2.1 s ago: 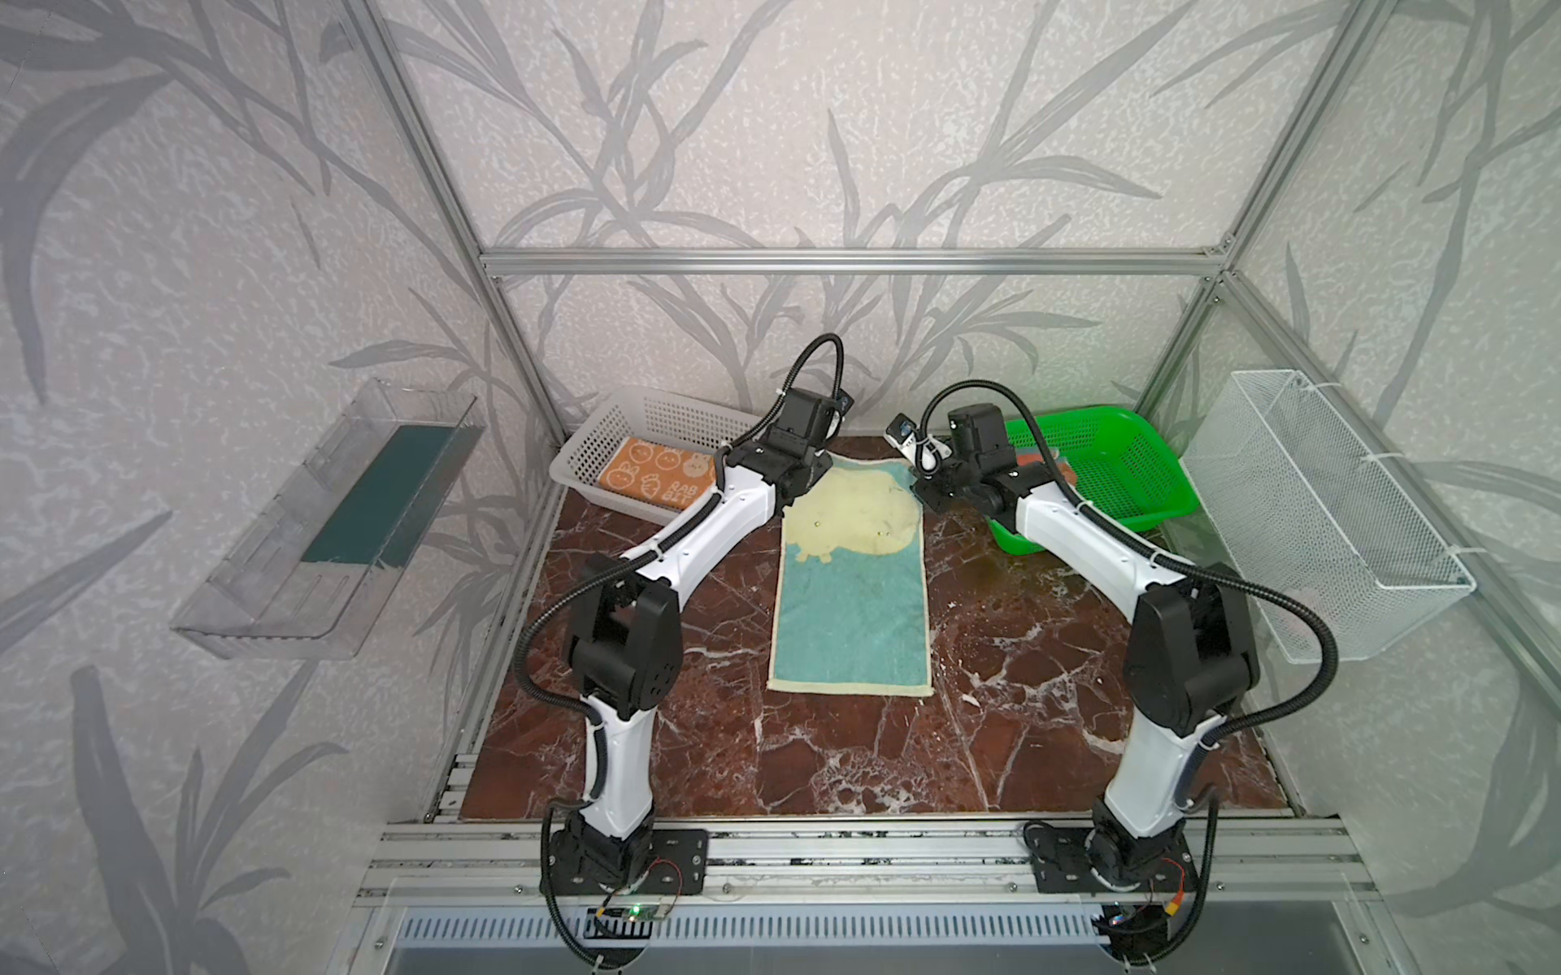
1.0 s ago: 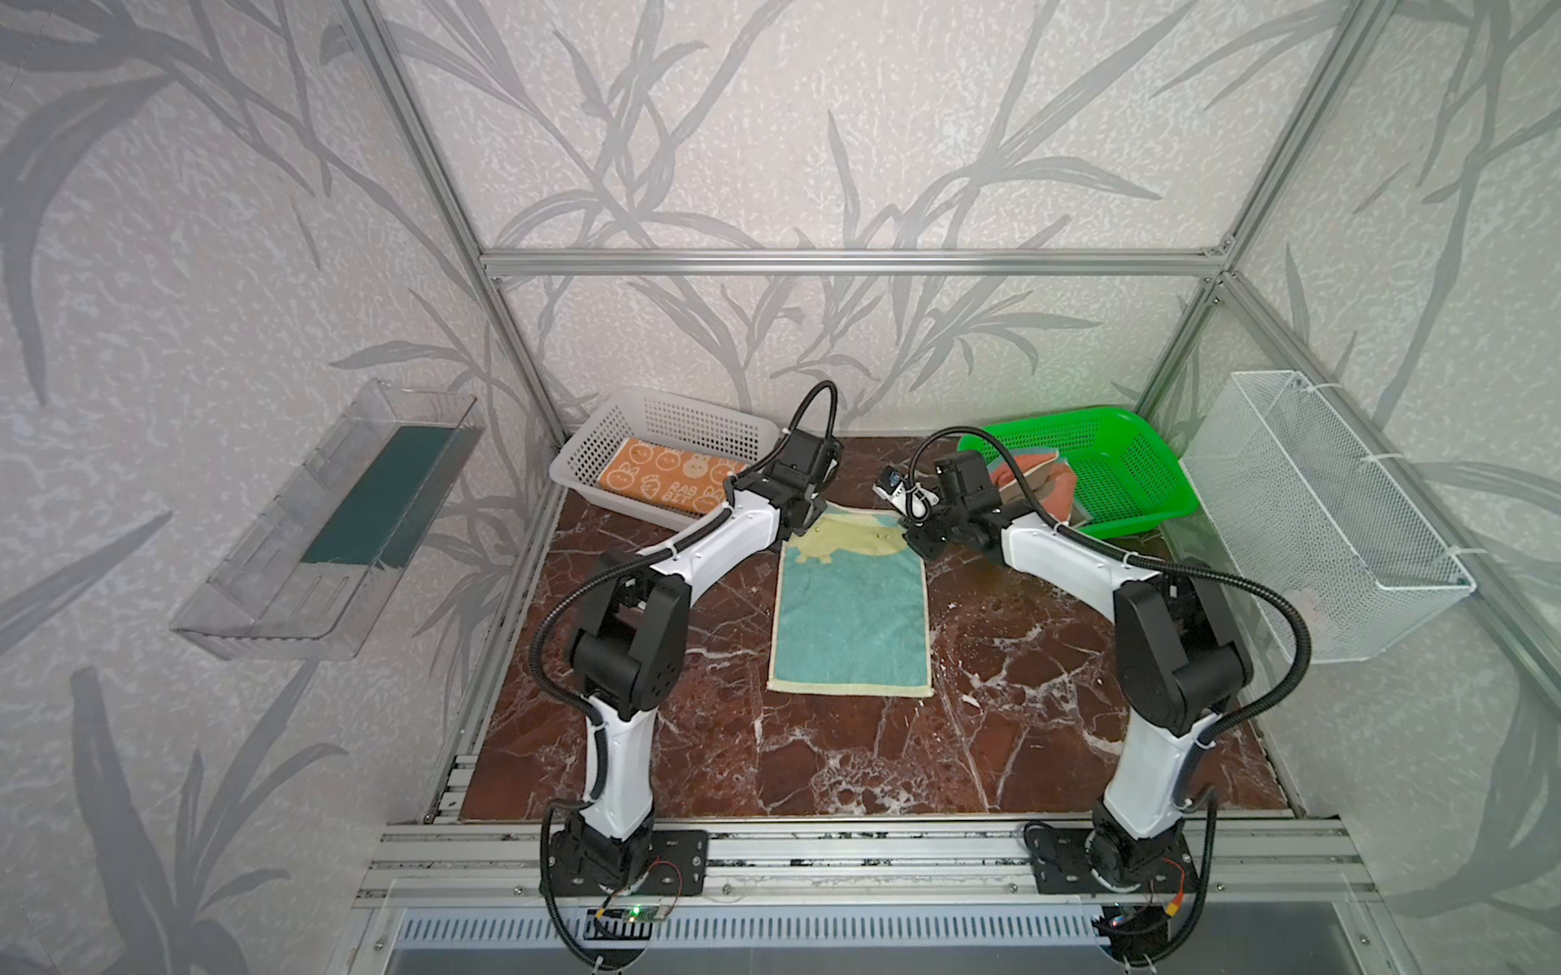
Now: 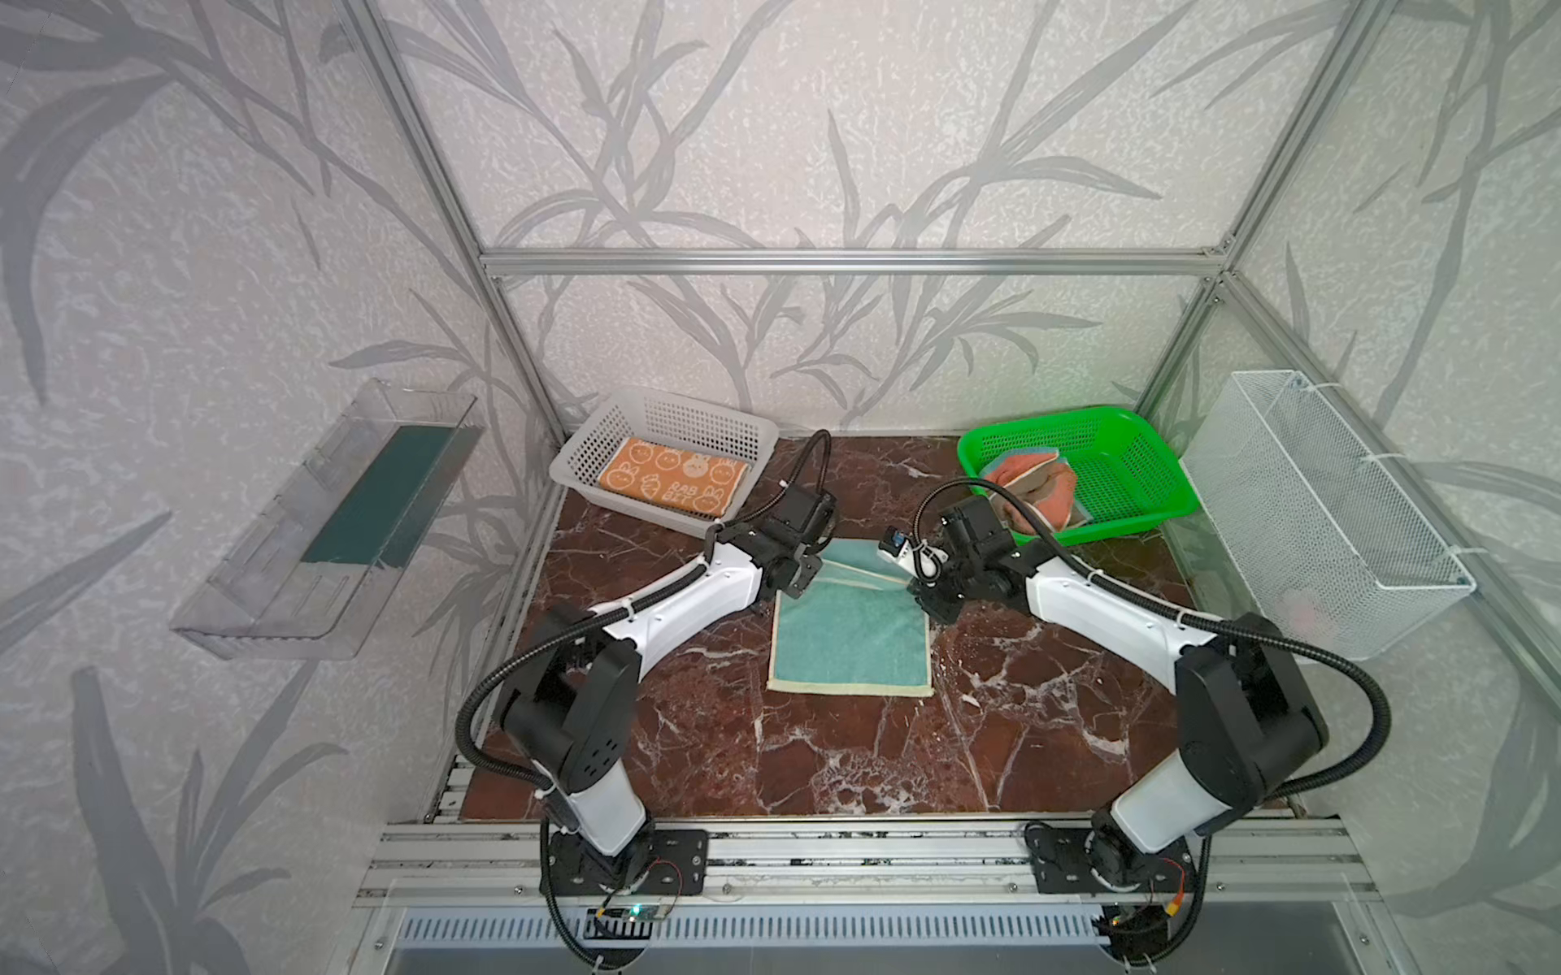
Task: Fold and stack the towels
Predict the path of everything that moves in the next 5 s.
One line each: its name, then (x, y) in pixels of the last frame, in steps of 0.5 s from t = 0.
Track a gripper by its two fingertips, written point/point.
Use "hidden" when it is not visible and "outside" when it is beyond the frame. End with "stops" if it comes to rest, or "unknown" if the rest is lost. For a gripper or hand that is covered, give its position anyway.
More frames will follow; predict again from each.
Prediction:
robot's left gripper: (782, 556)/(783, 556) (784, 585)/(785, 586) (784, 609)/(785, 610) (784, 608)/(785, 609) (784, 639)/(785, 640) (768, 629)/(784, 640) (741, 577)/(800, 602) (768, 524)/(816, 546) stops
robot's right gripper: (910, 592)/(911, 589) (921, 630)/(922, 628) (923, 654)/(924, 652) (923, 656)/(924, 653) (916, 714)/(917, 710) (915, 727)/(921, 706) (926, 667)/(941, 643) (946, 613)/(969, 598) (934, 597)/(954, 585) (939, 601)/(950, 594) (936, 559)/(937, 558)

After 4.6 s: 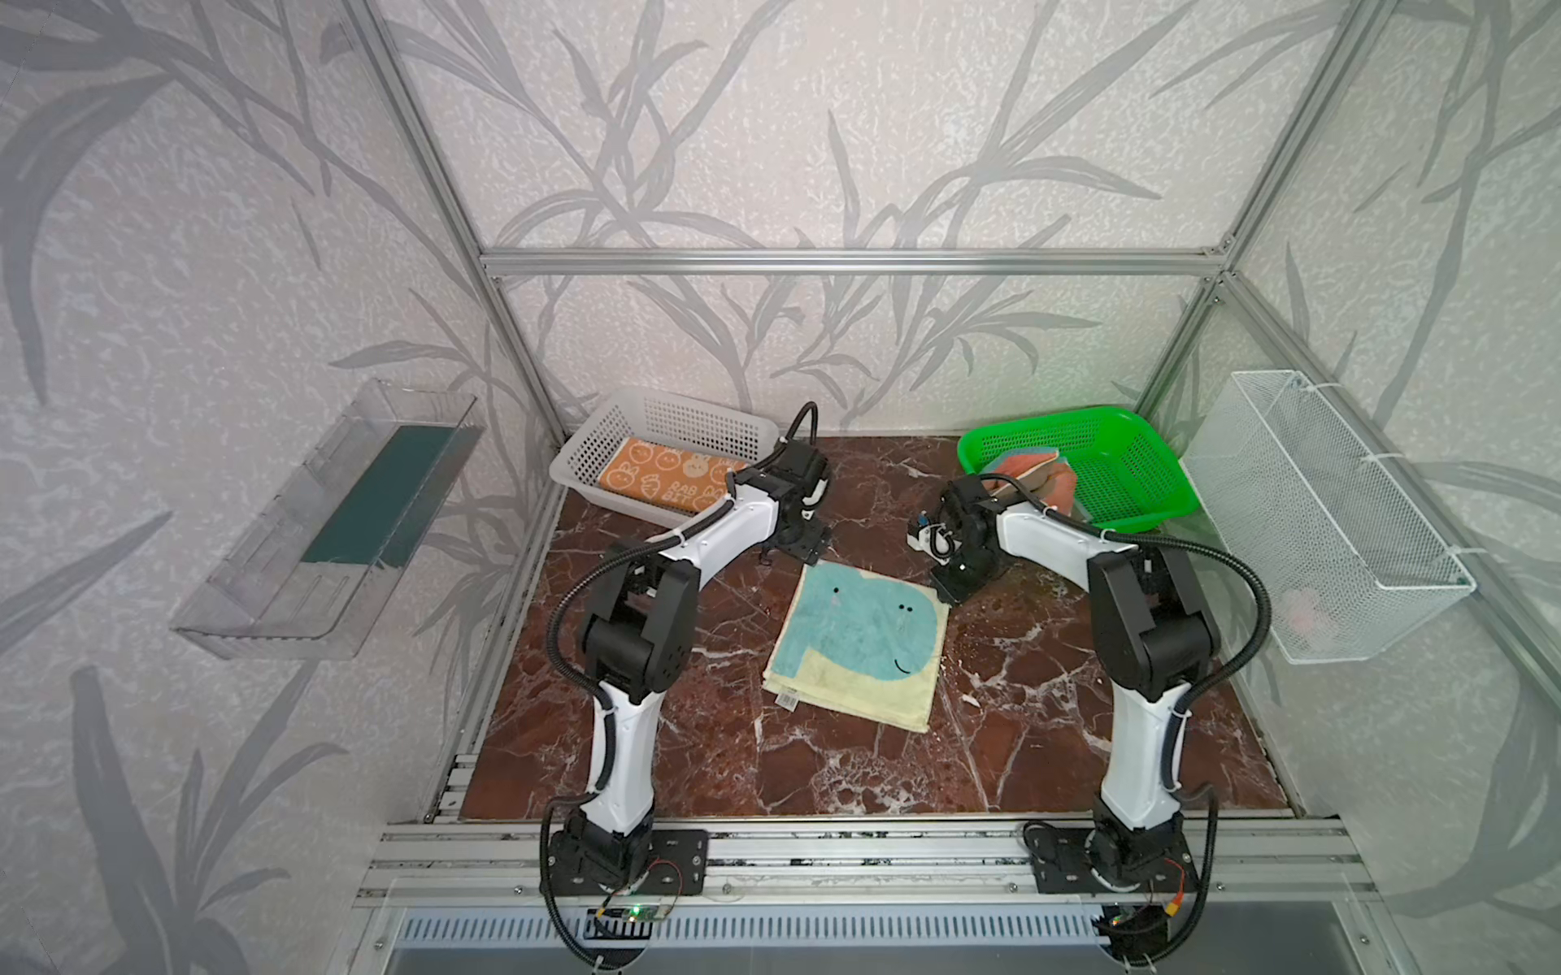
teal and yellow towel: (856, 646) (870, 628) (881, 614) (881, 614) (877, 614) (868, 612) (848, 588) (842, 586) (843, 603) stops
robot's left gripper: (774, 530)/(814, 551) (774, 531)/(813, 555) (785, 533)/(811, 550) (788, 542)/(808, 556) (793, 550)/(804, 557) (798, 553)/(798, 554) (782, 519)/(783, 520) (771, 522)/(772, 523) (773, 548)/(774, 549) (768, 587)/(769, 587) (767, 606)/(769, 607)
robot's right gripper: (941, 600)/(945, 597) (934, 546)/(935, 545) (930, 543)/(931, 542) (932, 547)/(933, 546) (932, 551)/(933, 549) (930, 552)/(932, 550) (922, 528)/(923, 527) (917, 538)/(918, 536) (920, 582)/(921, 581) (919, 614)/(919, 613) (916, 633)/(917, 631)

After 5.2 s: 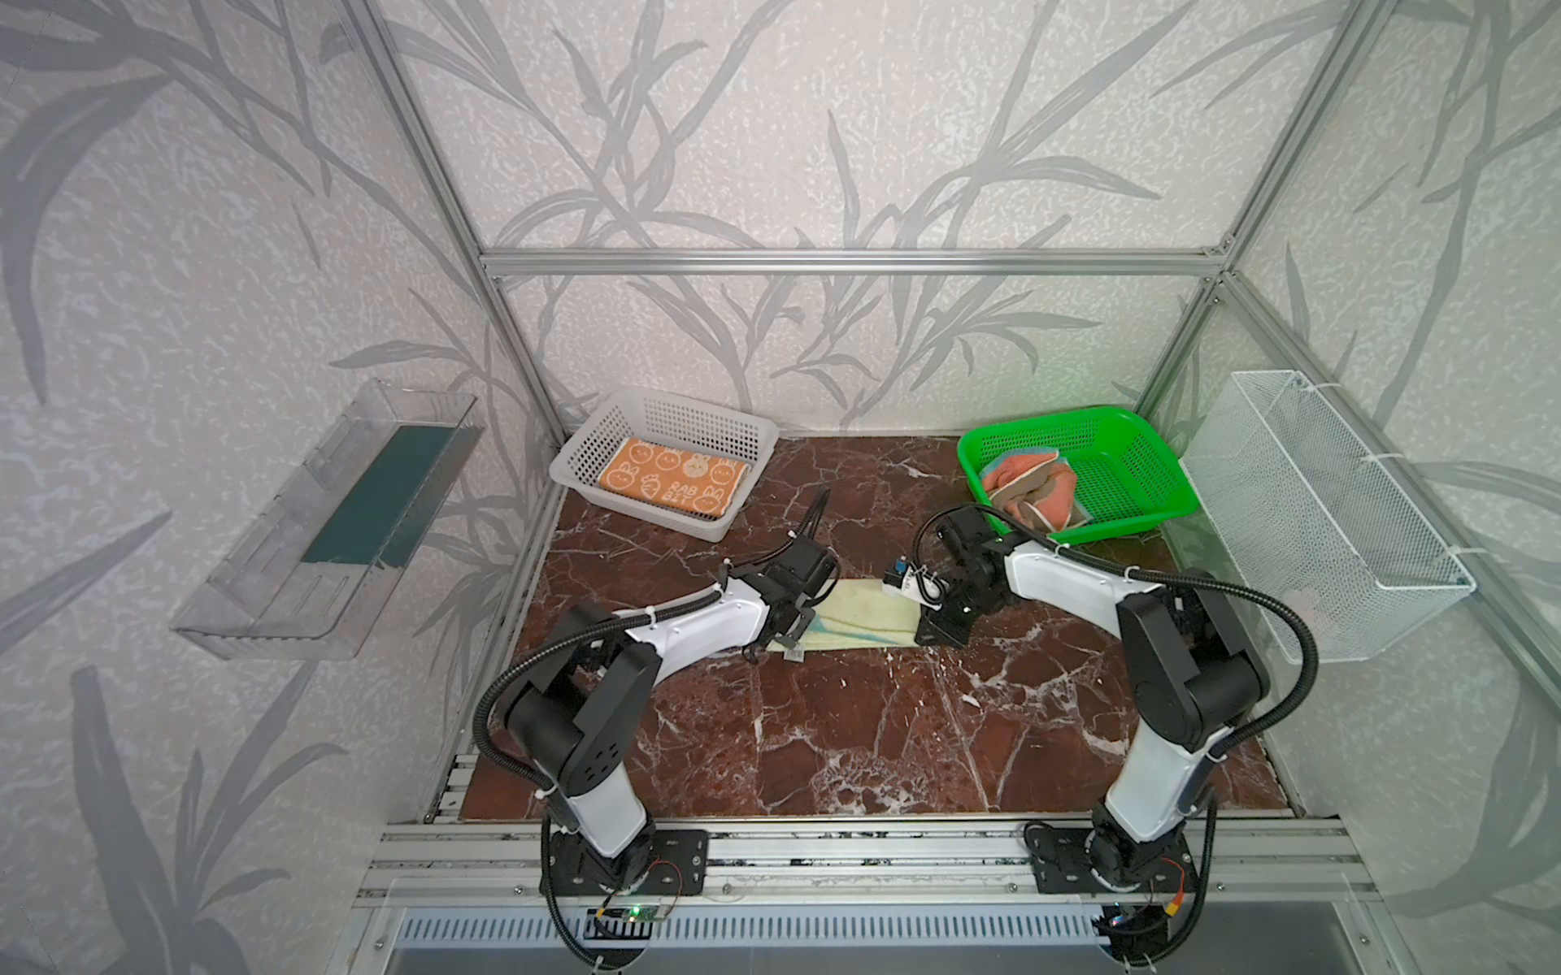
teal and yellow towel: (851, 614) (854, 614) (850, 614) (846, 614) (847, 614) (849, 614) (810, 578) (777, 532) (741, 485) (716, 480) (693, 480)
robot's left gripper: (765, 606)/(778, 615) (745, 600)/(799, 626) (731, 618)/(788, 621) (751, 627)/(803, 624) (786, 619)/(810, 615) (797, 617)/(799, 616) (770, 544)/(771, 545) (743, 476)/(745, 477) (699, 433)/(700, 434) (658, 443)/(659, 444) (651, 433)/(652, 434)
robot's right gripper: (919, 643)/(922, 635) (927, 646)/(937, 628) (889, 623)/(904, 609) (883, 630)/(899, 622) (882, 628)/(898, 621) (881, 628)/(897, 620) (880, 591)/(915, 572) (884, 595)/(918, 574) (880, 604)/(911, 578) (867, 609)/(893, 580) (858, 621)/(882, 591)

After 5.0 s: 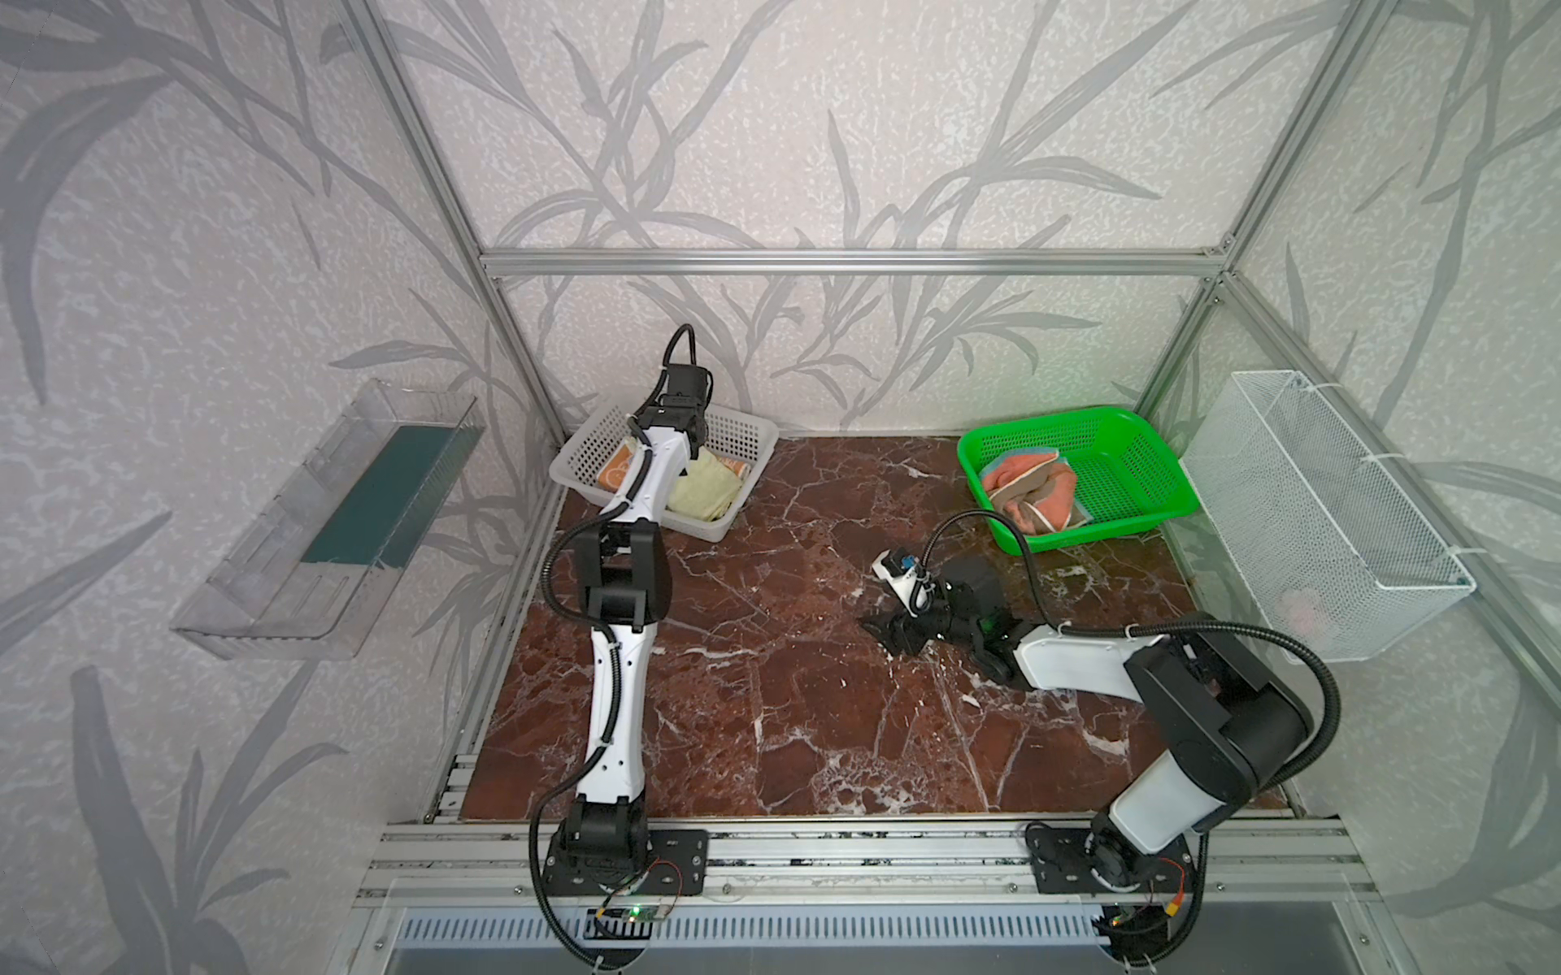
brown and coral towel: (1032, 490) (1032, 490) (1032, 490) (1032, 490) (1032, 490) (1030, 491) (1026, 494) (1026, 489) (1006, 473) (935, 497) (886, 569)
robot's left gripper: (651, 433)/(652, 434) (619, 427)/(647, 447) (608, 405)/(662, 427) (736, 459)/(789, 481) (805, 530)/(857, 557) (811, 562)/(862, 589) (811, 563)/(862, 589) (809, 565)/(860, 591) (804, 560)/(855, 587) (783, 548)/(838, 575) (754, 543)/(813, 569)
robot's right gripper: (858, 621)/(882, 591) (856, 624)/(880, 594) (855, 609)/(882, 580) (879, 553)/(916, 530) (981, 490)/(1026, 485) (999, 489)/(1041, 496) (996, 500)/(1008, 502) (1015, 485)/(1018, 486) (1012, 431)/(1016, 430) (938, 424)/(942, 423) (887, 524)/(890, 522)

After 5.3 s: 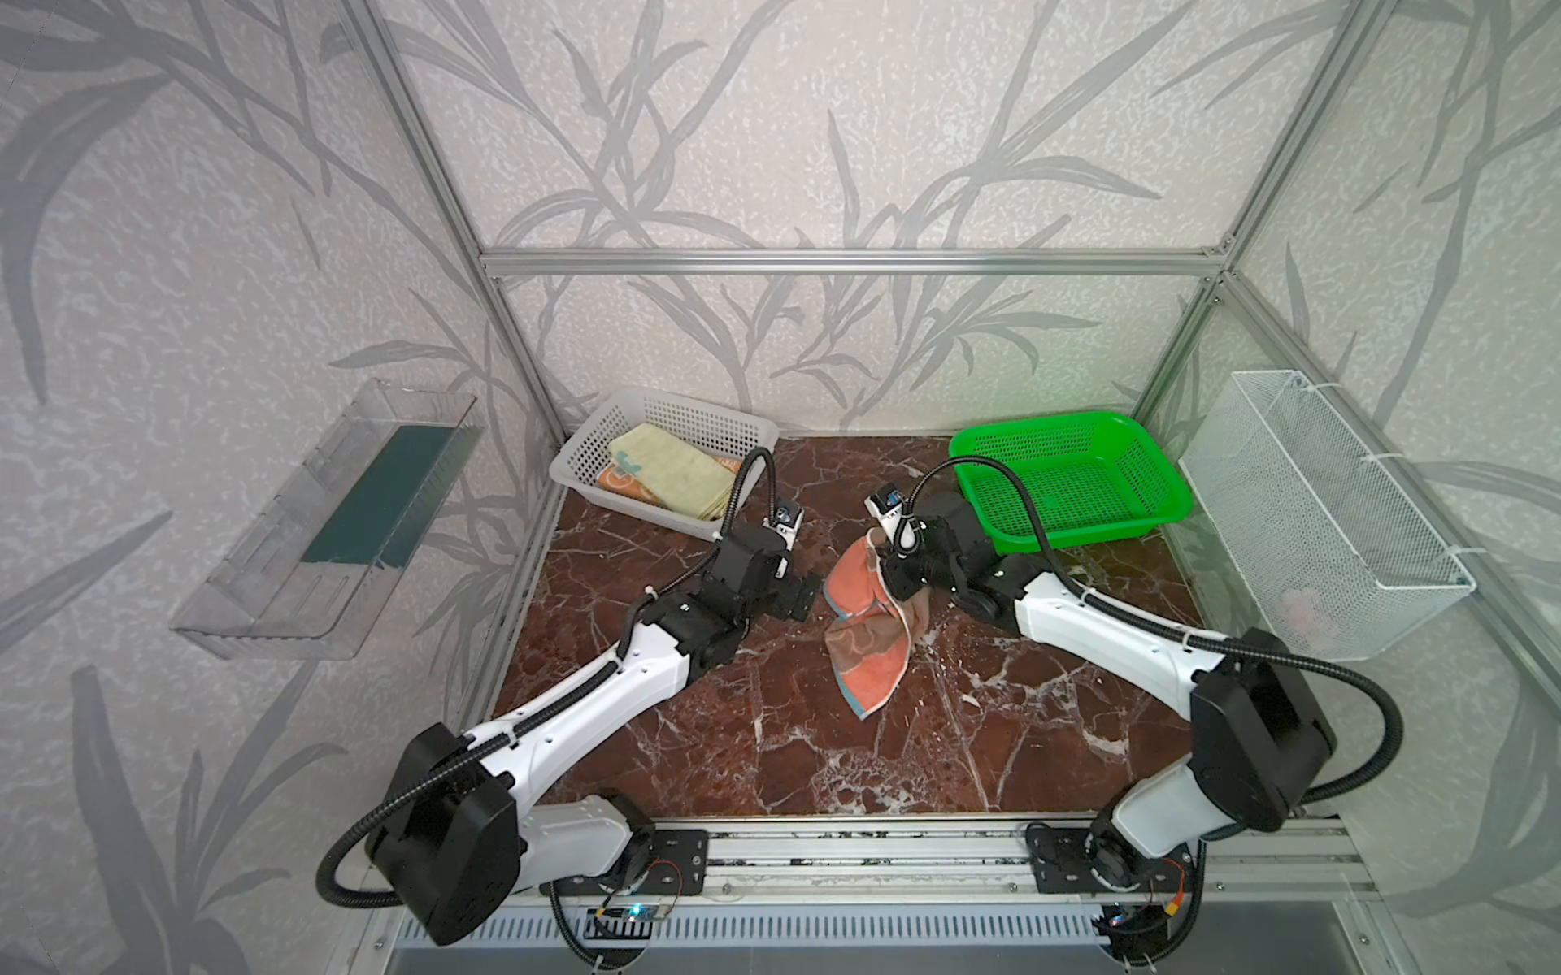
brown and coral towel: (871, 619) (851, 592) (842, 578) (842, 578) (842, 578) (842, 578) (842, 578) (842, 578) (843, 576) (852, 576) (853, 606)
robot's left gripper: (753, 547)/(812, 573) (760, 579)/(814, 607) (804, 604)/(851, 642) (863, 635)/(903, 673) (869, 641)/(899, 668) (849, 604)/(887, 629) (774, 578)/(821, 589) (738, 582)/(789, 587) (722, 594)/(781, 595) (714, 588)/(773, 586) (701, 585)/(760, 579)
robot's right gripper: (878, 550)/(880, 548) (830, 522)/(859, 505) (902, 525)/(940, 513) (950, 565)/(992, 555) (969, 572)/(1012, 563) (942, 584)/(983, 572) (872, 550)/(909, 536) (838, 525)/(870, 513) (847, 532)/(855, 529) (853, 492)/(856, 490) (834, 618)/(836, 614)

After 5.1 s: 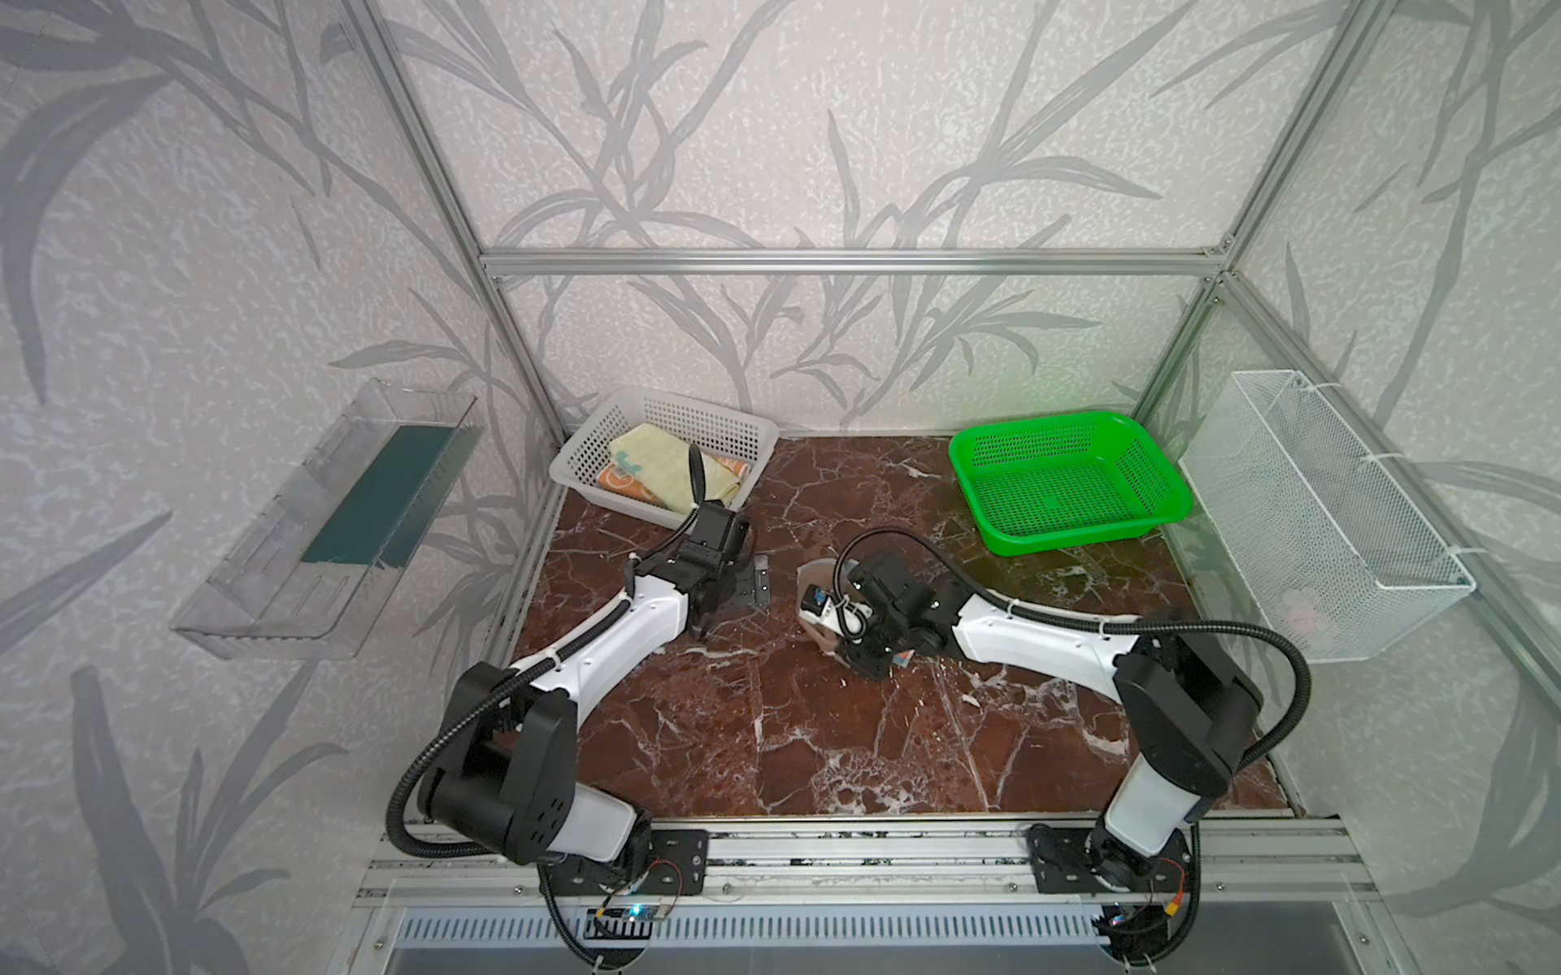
brown and coral towel: (854, 612) (849, 643) (847, 653) (849, 653) (849, 653) (849, 653) (848, 652) (851, 649) (863, 644) (874, 640) (890, 636)
robot's left gripper: (698, 585)/(757, 579) (708, 593)/(759, 588) (730, 612)/(770, 612) (719, 610)/(761, 610) (693, 603)/(739, 599) (689, 600)/(736, 596) (689, 600)/(736, 596) (695, 598)/(746, 598) (728, 593)/(777, 602) (759, 564)/(802, 581) (791, 536)/(826, 565)
robot's right gripper: (839, 653)/(841, 647) (859, 708)/(875, 676) (854, 677)/(872, 643) (817, 609)/(830, 577) (803, 605)/(803, 572) (809, 620)/(806, 591) (808, 610)/(807, 599) (818, 601)/(818, 597) (850, 576)/(851, 572) (888, 581)/(888, 577) (923, 577)/(924, 573)

